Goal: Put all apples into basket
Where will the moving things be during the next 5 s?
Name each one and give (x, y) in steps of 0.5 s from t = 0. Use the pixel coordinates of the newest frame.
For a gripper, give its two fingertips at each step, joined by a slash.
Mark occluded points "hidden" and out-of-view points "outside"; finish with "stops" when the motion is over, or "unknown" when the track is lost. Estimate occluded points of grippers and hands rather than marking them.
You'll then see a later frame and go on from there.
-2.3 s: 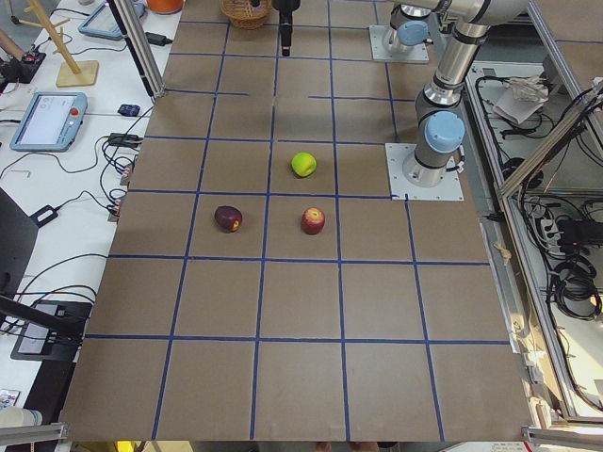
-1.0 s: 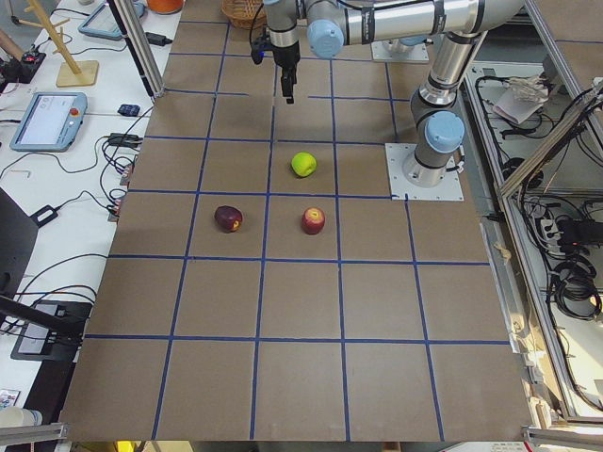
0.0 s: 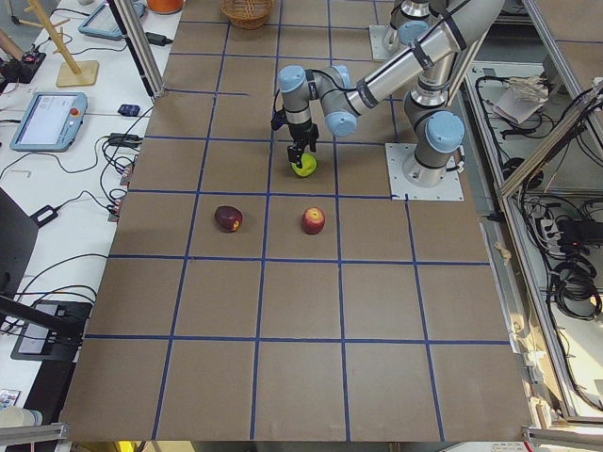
green apple: (303, 164) (296, 154) (289, 145) (282, 112) (277, 88) (276, 89) hidden hidden (275, 89) stops
right gripper: (296, 168)/(312, 153) (291, 161)/(300, 147) (285, 155)/(288, 141) (283, 121)/(283, 108) (280, 97)/(278, 84) (277, 95)/(275, 83) (276, 110)/(276, 101) (276, 139)/(279, 133) (283, 180)/(288, 173) (294, 208)/(298, 199) (302, 226)/(306, 212)
left gripper: outside outside outside outside outside outside outside (255, 46)/(261, 39) (257, 77)/(265, 69) (265, 92)/(272, 83) (268, 94)/(274, 83)

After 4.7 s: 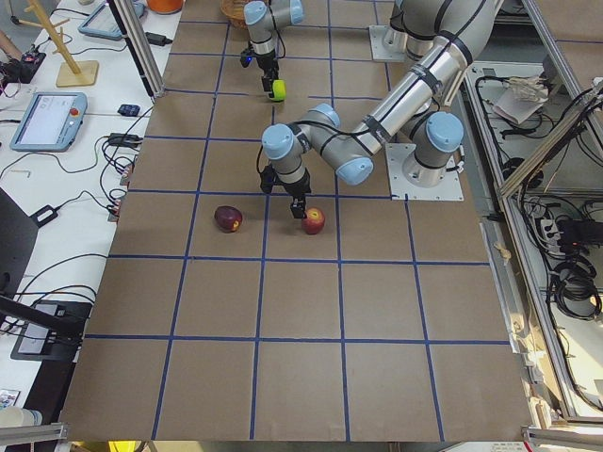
green apple: (275, 89) (273, 85) hidden hidden hidden hidden (237, 1) hidden hidden hidden (237, 1)
red-yellow apple: (313, 220) (313, 220) (306, 209) (298, 195) (283, 149) (277, 116) (275, 92) hidden hidden hidden (275, 92)
right gripper: (300, 218)/(303, 207) (304, 231)/(307, 215) (297, 221)/(301, 205) (289, 207)/(293, 191) (277, 160)/(280, 145) (276, 127)/(277, 113) (279, 103)/(278, 89) (265, 112)/(265, 99) (252, 122)/(252, 110) (237, 136)/(238, 126) (218, 182)/(224, 174)
left gripper: (269, 96)/(275, 86) (267, 92)/(273, 81) outside outside outside outside outside outside outside (251, 37)/(256, 29) (260, 78)/(267, 69)

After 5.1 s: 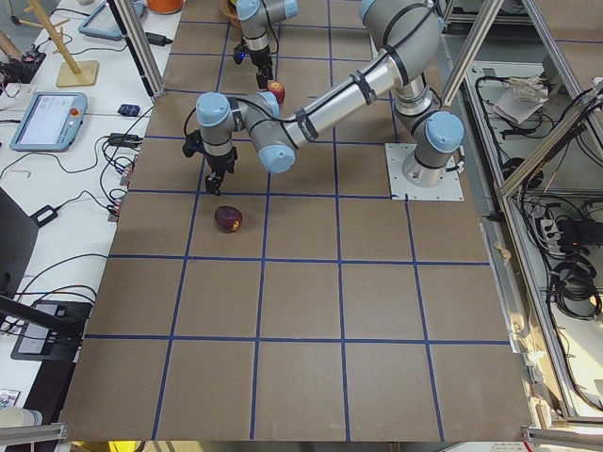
red-yellow apple: (275, 92) (273, 91) (271, 89) (258, 44) hidden hidden hidden hidden (253, 4) hidden hidden
dark red apple: (228, 218) (229, 217) (230, 216) (234, 183) (248, 134) (267, 100) (276, 91) stops
right gripper: (212, 195)/(220, 187) (216, 209)/(227, 198) (220, 223)/(234, 209) (227, 196)/(237, 180) (246, 146)/(250, 131) (269, 110)/(268, 95) (280, 98)/(278, 85) (280, 87)/(280, 76) (291, 67)/(290, 58) (293, 69)/(292, 60) (294, 71)/(294, 62)
left gripper: (263, 89)/(270, 80) (264, 92)/(271, 81) (265, 94)/(271, 82) (254, 50)/(259, 39) outside outside outside outside outside outside outside

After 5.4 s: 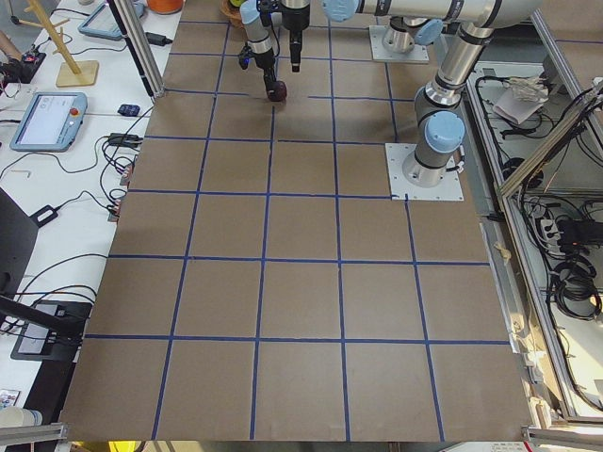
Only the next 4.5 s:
dark red apple: (276, 91) hidden hidden hidden hidden hidden hidden (241, 8) stops

